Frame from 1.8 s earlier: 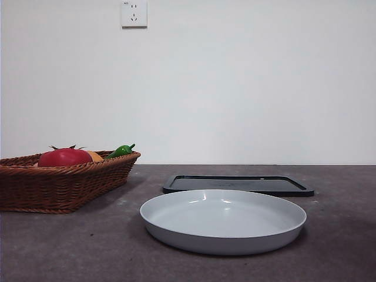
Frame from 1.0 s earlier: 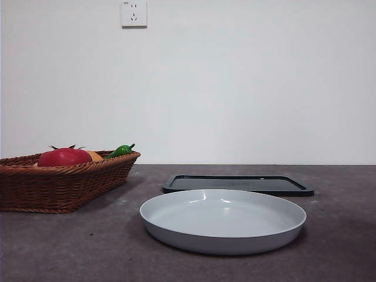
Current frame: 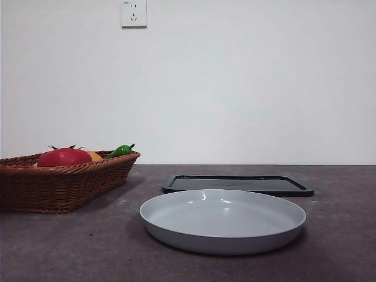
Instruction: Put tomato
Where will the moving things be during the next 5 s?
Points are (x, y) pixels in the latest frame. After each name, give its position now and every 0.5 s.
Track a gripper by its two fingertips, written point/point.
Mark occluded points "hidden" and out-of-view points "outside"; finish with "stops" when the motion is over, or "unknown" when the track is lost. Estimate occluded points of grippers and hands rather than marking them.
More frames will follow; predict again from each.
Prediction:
red tomato: (65, 171) (65, 171) (65, 171) (65, 171) (65, 171) (65, 171) (65, 171) (65, 171) (63, 171) (63, 162) (77, 129)
left gripper: outside outside outside outside outside (53, 46)/(7, 74) (68, 84)/(23, 102) (85, 133)/(42, 141) (87, 157)/(45, 159) (87, 155)/(46, 155) (98, 119)/(59, 122)

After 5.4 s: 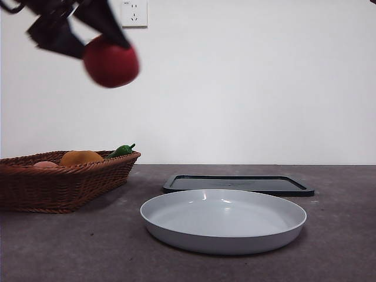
red tomato: (111, 61) (183, 81) (217, 183) (223, 194) stops
left gripper: (129, 48)/(89, 60) (204, 62)/(162, 80) (241, 176)/(200, 171) (246, 190)/(204, 183) (228, 123)/(189, 128) (89, 39)/(40, 56) outside outside outside outside outside
right gripper: outside outside outside outside outside outside outside (333, 31)/(360, 62) (229, 83)/(266, 110) (197, 156)/(240, 166) (196, 190)/(241, 188)

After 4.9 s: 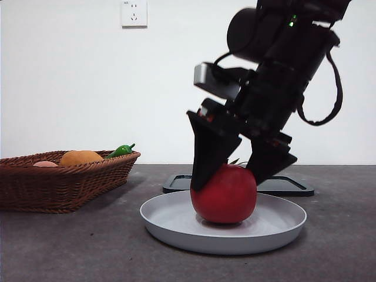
red tomato: (223, 193) (224, 183) (224, 115) (228, 156) (232, 165) stops
right gripper: (194, 190)/(241, 190) (200, 186)/(244, 181) (204, 117)/(242, 115) (211, 158)/(242, 155) (216, 167)/(247, 165) (218, 149)/(253, 149) (225, 92)/(263, 97) outside outside outside outside

